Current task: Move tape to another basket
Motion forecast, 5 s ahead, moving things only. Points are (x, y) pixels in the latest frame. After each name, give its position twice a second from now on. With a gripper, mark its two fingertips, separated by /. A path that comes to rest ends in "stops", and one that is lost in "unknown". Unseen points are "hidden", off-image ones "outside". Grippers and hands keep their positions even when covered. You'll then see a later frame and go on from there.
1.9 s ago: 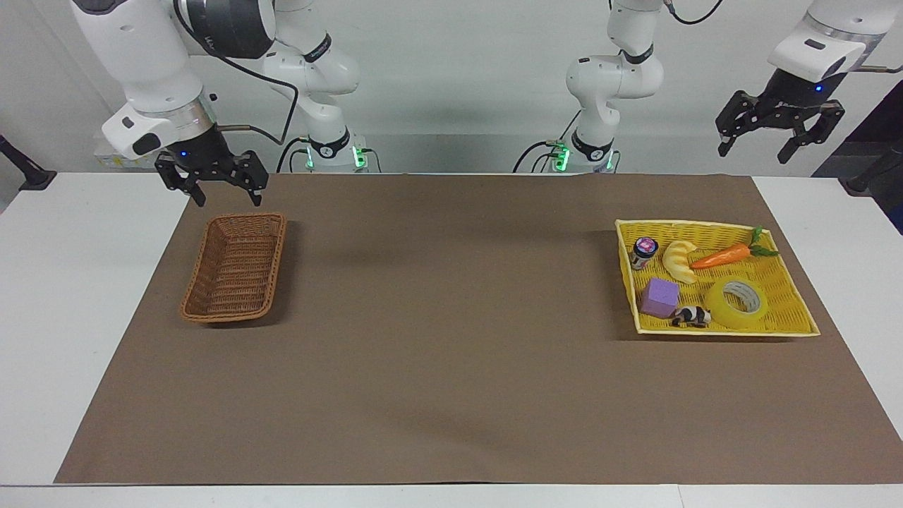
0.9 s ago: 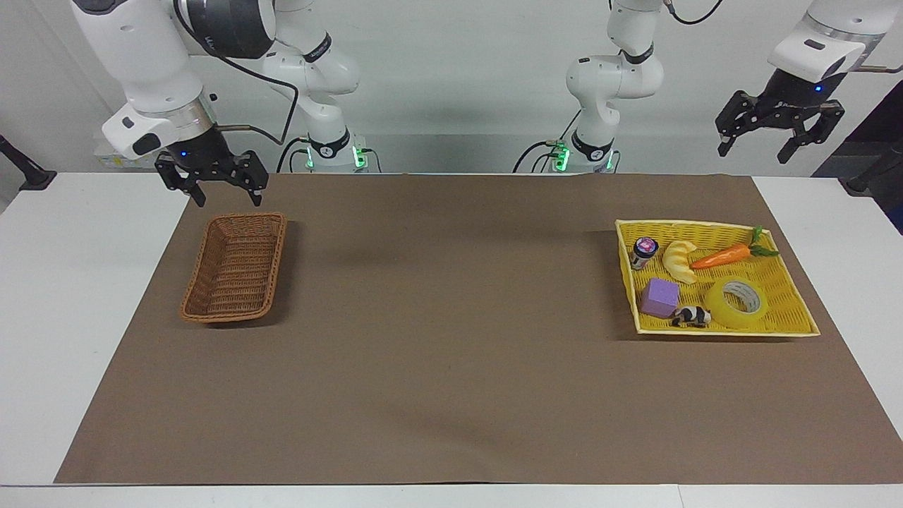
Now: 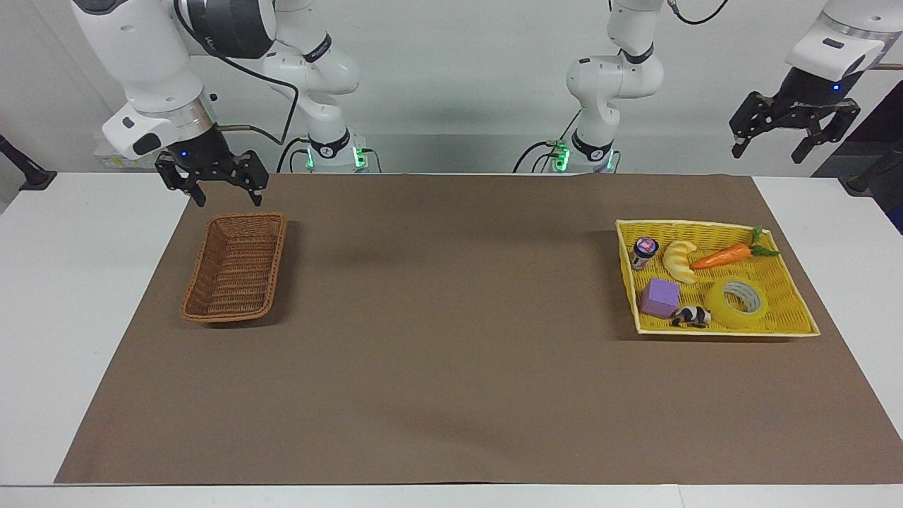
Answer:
yellow tape roll: (736, 302) (736, 302) (736, 302) (736, 302) (736, 302) (736, 302) (746, 303) (713, 282) (610, 277) (531, 271) (498, 269)
robot's left gripper: (754, 157)/(809, 160) (771, 194)/(823, 197) (766, 228)/(812, 233) (743, 261)/(785, 267) (742, 292)/(781, 297) (739, 302)/(768, 305) (766, 303)/(775, 304) (724, 281)/(733, 282) (626, 282)/(635, 283) (541, 272)/(550, 274) (499, 271)/(507, 271)
robot's right gripper: (204, 202)/(256, 202) (204, 202)/(256, 202) (204, 202)/(256, 202) (204, 202)/(256, 202) (204, 202)/(256, 202) (204, 202)/(256, 202) (206, 202)/(258, 202) (208, 204)/(260, 203) (267, 235)/(309, 224) (335, 264)/(365, 242) (373, 264)/(398, 236)

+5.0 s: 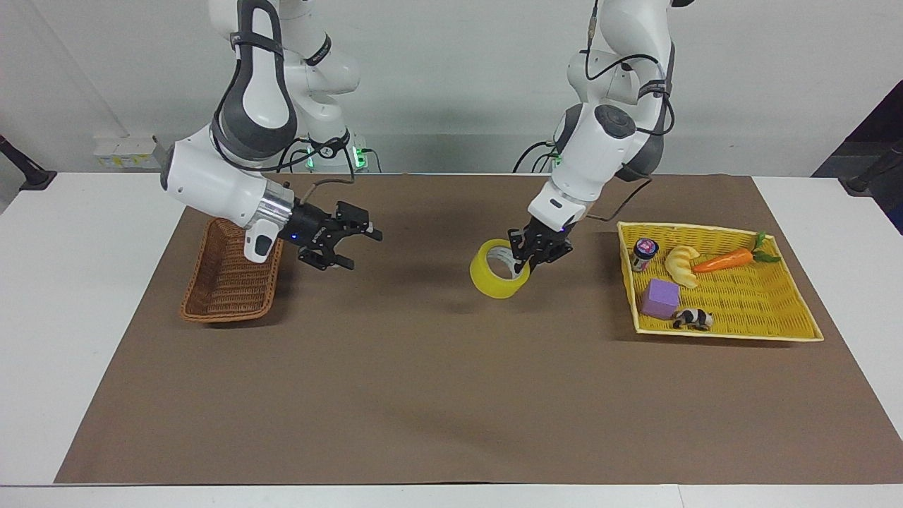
yellow tape roll: (499, 270) (472, 265) (445, 257) (441, 255) (436, 253) (432, 253) (407, 258) (363, 268) (315, 271) (237, 255) (232, 251)
robot's left gripper: (500, 271)/(509, 272) (478, 264)/(486, 265) (462, 260)/(471, 261) (457, 257)/(465, 258) (452, 255)/(460, 256) (455, 253)/(488, 257) (545, 250)/(586, 251) (638, 238)/(684, 242) (707, 170)/(762, 173) (716, 158)/(770, 160) (731, 151)/(786, 153)
robot's right gripper: (371, 264)/(396, 236) (399, 264)/(424, 238) (413, 265)/(438, 239) (423, 263)/(439, 246) (430, 259)/(436, 253) (431, 257)/(431, 257) (407, 263)/(407, 263) (358, 273)/(358, 273) (275, 271)/(275, 271) (214, 253)/(214, 253) (225, 249)/(230, 249)

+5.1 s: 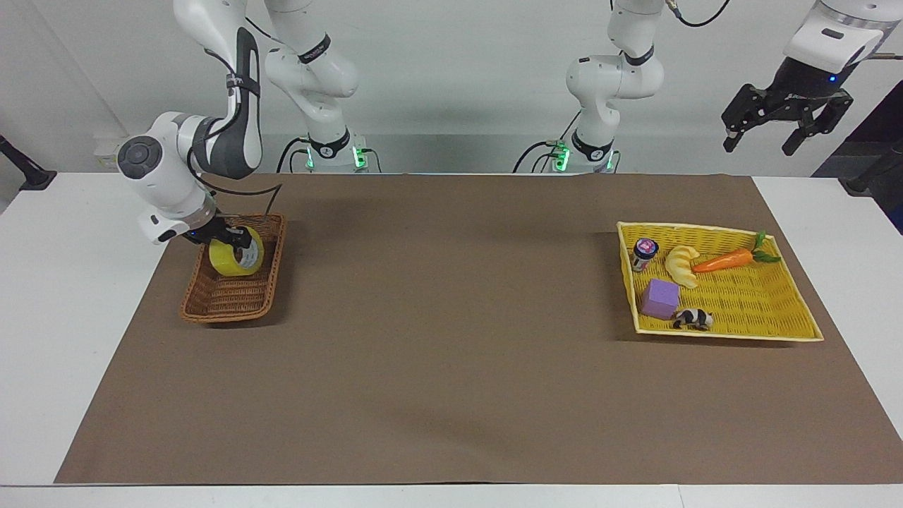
robot's right gripper: (223, 248)/(236, 250) (210, 246)/(248, 249) (207, 247)/(246, 250) (210, 248)/(249, 250) (196, 246)/(234, 239) (207, 249)/(245, 240) (207, 266)/(251, 264) (194, 258)/(244, 261) (187, 206)/(240, 209) (192, 185)/(245, 186) (195, 183)/(248, 183)

